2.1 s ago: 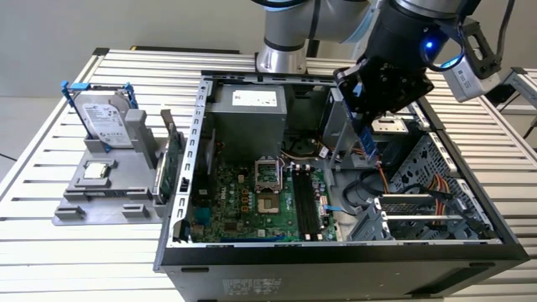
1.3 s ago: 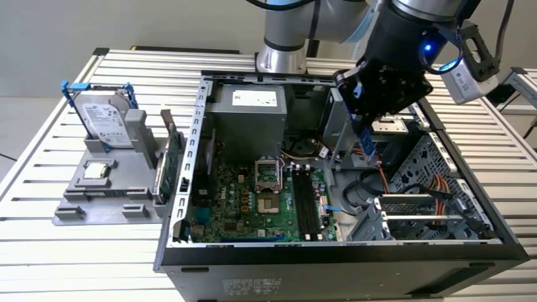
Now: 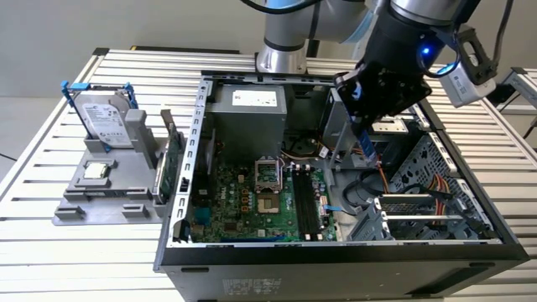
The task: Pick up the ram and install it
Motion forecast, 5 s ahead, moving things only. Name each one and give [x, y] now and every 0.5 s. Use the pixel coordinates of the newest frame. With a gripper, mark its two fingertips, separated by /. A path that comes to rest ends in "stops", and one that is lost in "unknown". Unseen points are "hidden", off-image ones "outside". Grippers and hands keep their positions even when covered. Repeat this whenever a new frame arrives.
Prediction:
blue RAM stick: [360, 129] [359, 130] [359, 132] [358, 133] [357, 135] [356, 136] [355, 138] [355, 139] stops
gripper: [358, 131]/[358, 131] [358, 133]/[358, 133] [357, 134]/[357, 134] [356, 135]/[356, 135] [355, 137]/[355, 137] [354, 138]/[354, 138] [354, 140]/[354, 140] stops

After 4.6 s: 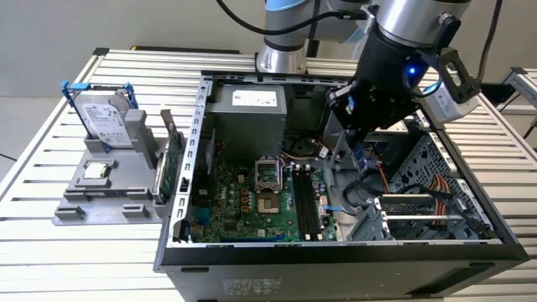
blue RAM stick: [353, 142] [353, 143] [352, 143] [351, 144] [351, 145] [350, 146] [349, 147] [349, 148] stops
gripper: [352, 143]/[352, 143] [352, 144]/[352, 144] [351, 145]/[351, 145] [350, 146]/[350, 146] [349, 147]/[349, 147] [348, 148]/[348, 148] [347, 149]/[347, 149] stops

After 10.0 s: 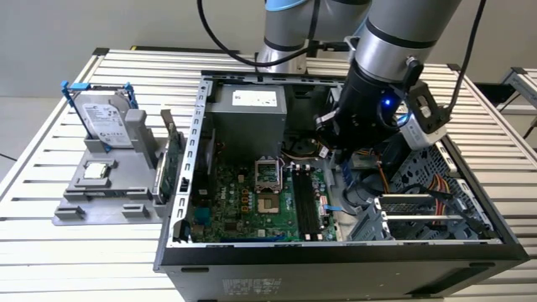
blue RAM stick: [341, 160] [340, 162] [338, 163] [337, 164] [335, 166] [334, 167] [333, 168] [333, 169] [332, 171] [330, 174] [329, 178]
gripper: [341, 160]/[341, 160] [338, 162]/[338, 162] [337, 164]/[337, 164] [337, 164]/[337, 164] [335, 165]/[335, 165] [333, 167]/[333, 167] [333, 167]/[333, 167] [333, 168]/[333, 168] [333, 170]/[333, 170] [333, 174]/[333, 174] [332, 177]/[332, 177]

